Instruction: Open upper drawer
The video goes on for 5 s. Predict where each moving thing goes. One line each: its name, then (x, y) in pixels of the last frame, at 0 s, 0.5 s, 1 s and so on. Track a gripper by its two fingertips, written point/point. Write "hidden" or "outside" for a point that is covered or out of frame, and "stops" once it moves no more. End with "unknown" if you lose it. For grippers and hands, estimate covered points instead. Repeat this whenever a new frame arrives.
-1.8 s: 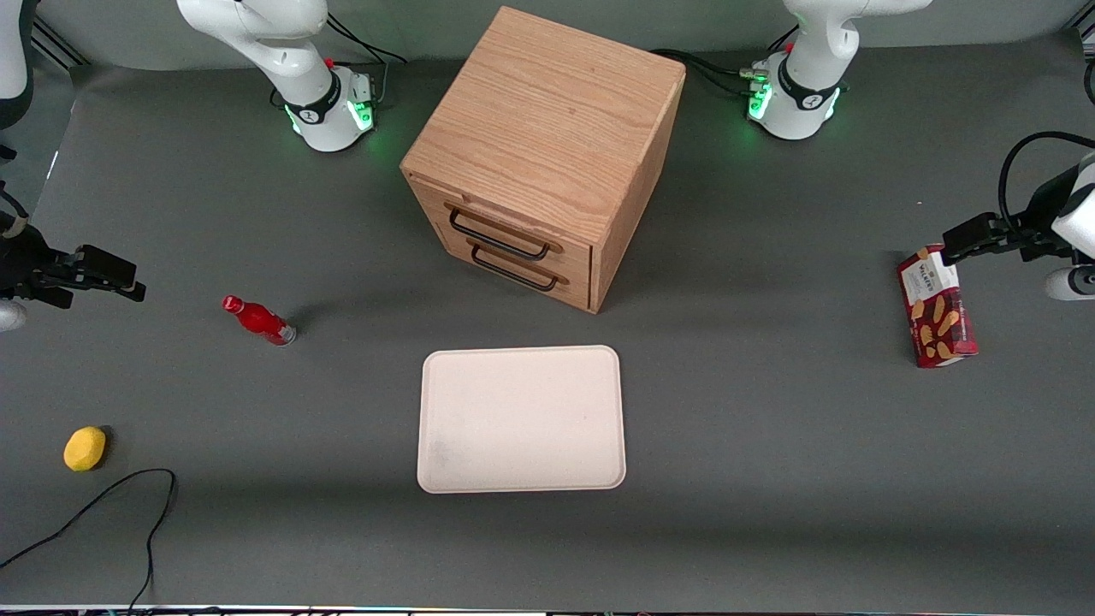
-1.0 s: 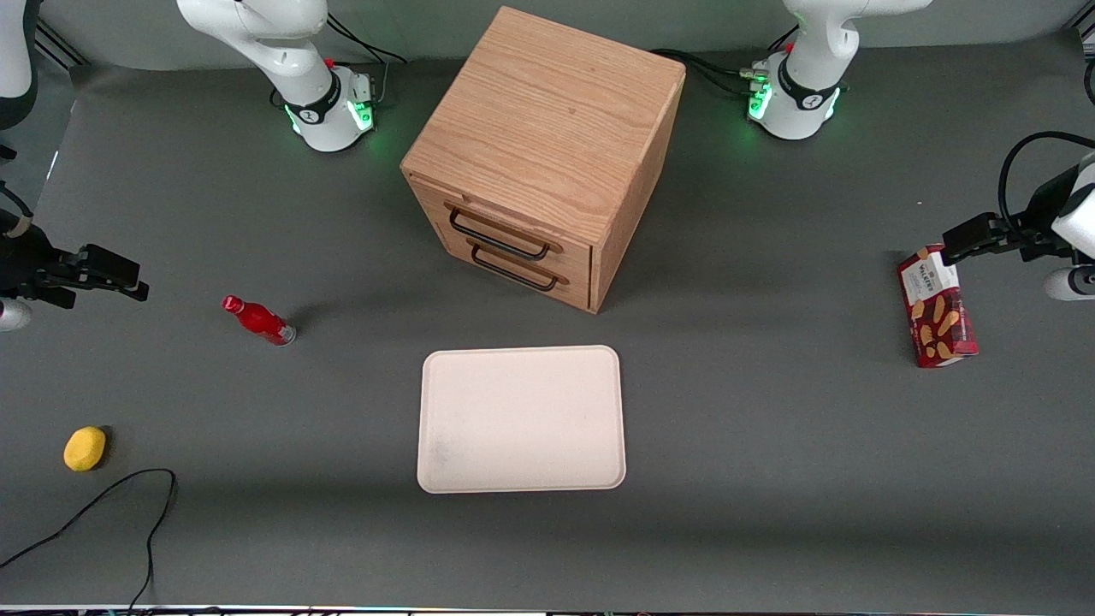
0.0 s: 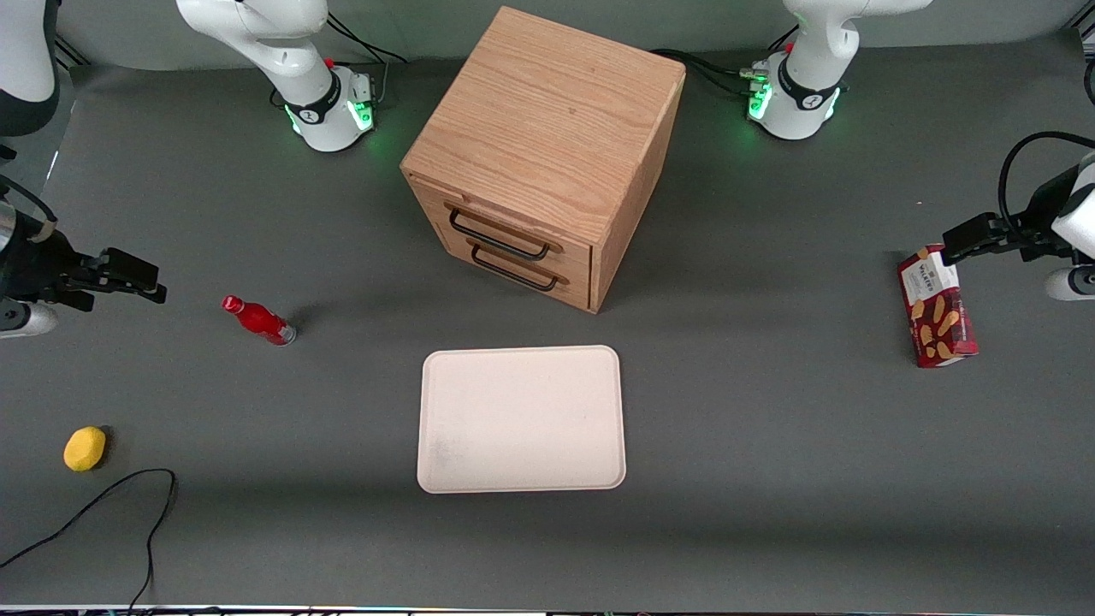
gripper: (97, 305)/(163, 298) (215, 297)/(278, 279) (300, 280)/(352, 254) (390, 269)/(436, 233) (429, 278)/(464, 232) (458, 284)/(488, 237) (464, 286)/(491, 239) (465, 276)/(491, 229) (464, 277)/(490, 231) (470, 277)/(496, 230) (471, 284)/(497, 238)

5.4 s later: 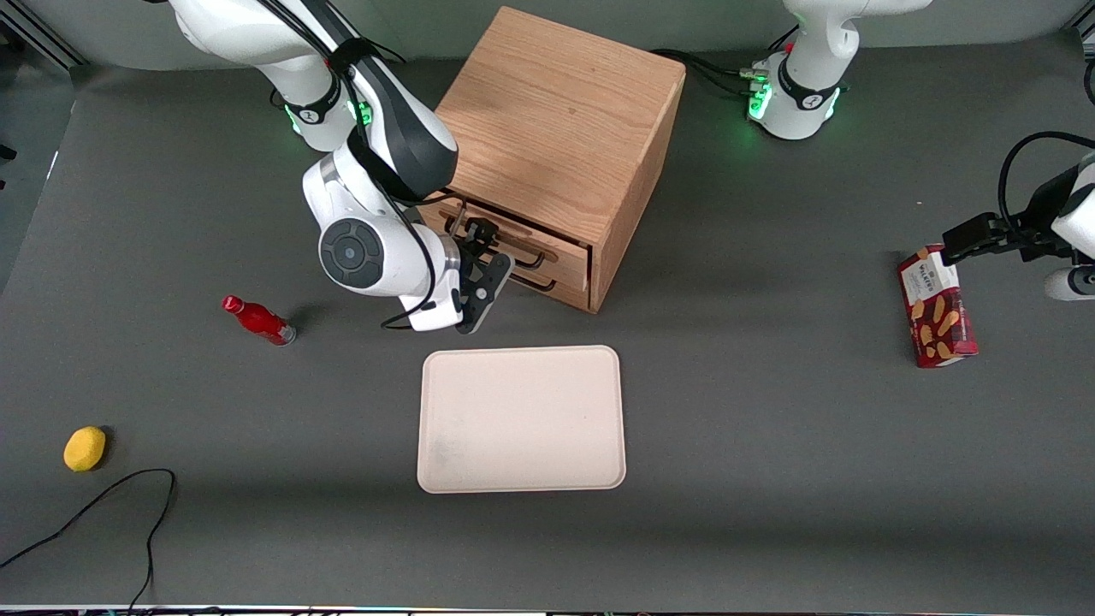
wooden upper drawer with black handle: (529, 168) (527, 169) (524, 176) (521, 182) (518, 188) (516, 193) (513, 198) (510, 204) (505, 215) (498, 228) (491, 241)
gripper: (467, 289)/(493, 243) (464, 293)/(490, 247) (455, 306)/(481, 260) (453, 313)/(478, 267) (453, 320)/(477, 272) (450, 323)/(473, 275) (446, 330)/(468, 280) (449, 338)/(472, 289) (446, 356)/(471, 307) (434, 368)/(459, 320) (421, 378)/(447, 330)

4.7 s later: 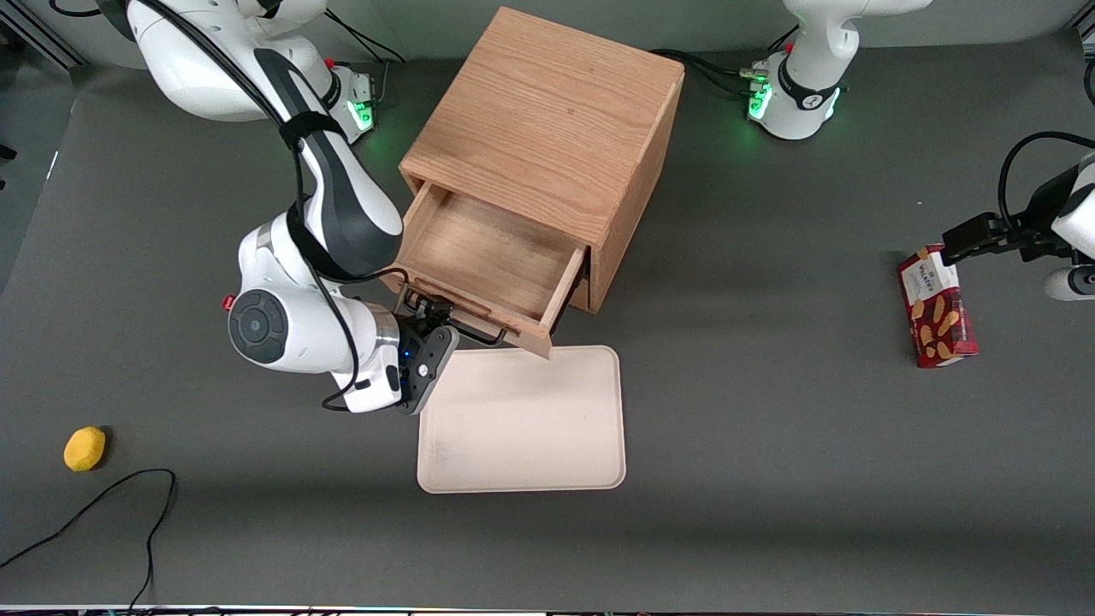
wooden upper drawer with black handle: (496, 233) (489, 245) (487, 251) (482, 261) (476, 273) (472, 281) (470, 286) (467, 291) stops
gripper: (429, 372)/(454, 323) (419, 383)/(445, 335) (417, 393)/(444, 345) (408, 402)/(436, 354) (392, 411)/(421, 363) (381, 426)/(413, 377) (381, 438)/(414, 390) (383, 440)/(416, 392) (382, 443)/(415, 395) (378, 445)/(411, 396) (338, 454)/(376, 403)

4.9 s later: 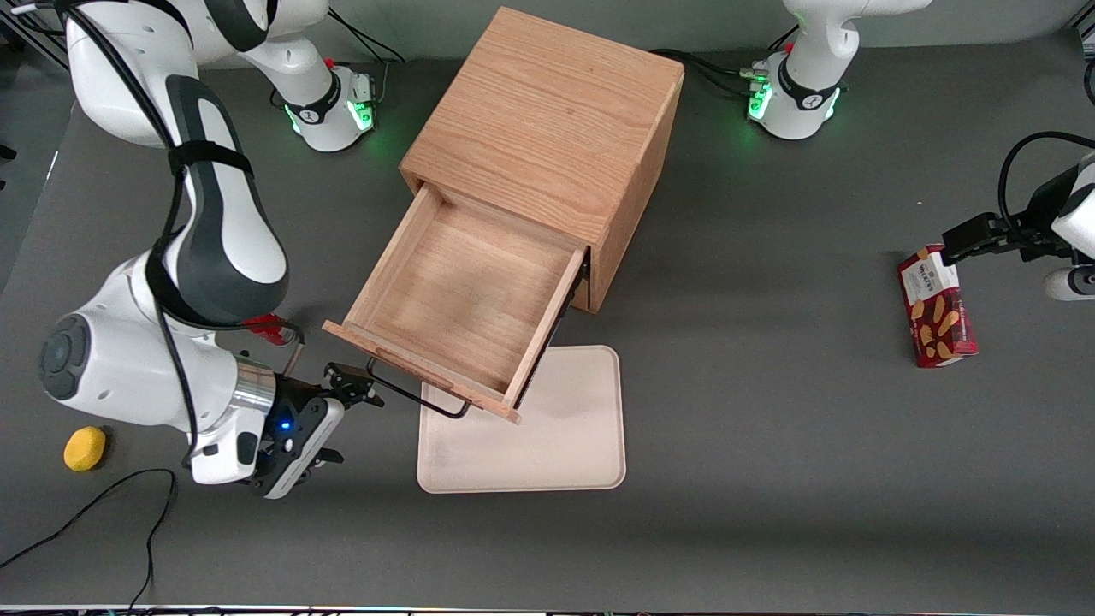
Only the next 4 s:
gripper: (343, 456)/(380, 405) (291, 422)/(331, 371) (196, 352)/(248, 317) (171, 275)/(229, 266) (156, 253)/(210, 255) (135, 250)/(191, 251) (103, 257)/(160, 259) (98, 269)/(156, 272) (99, 271)/(157, 273)

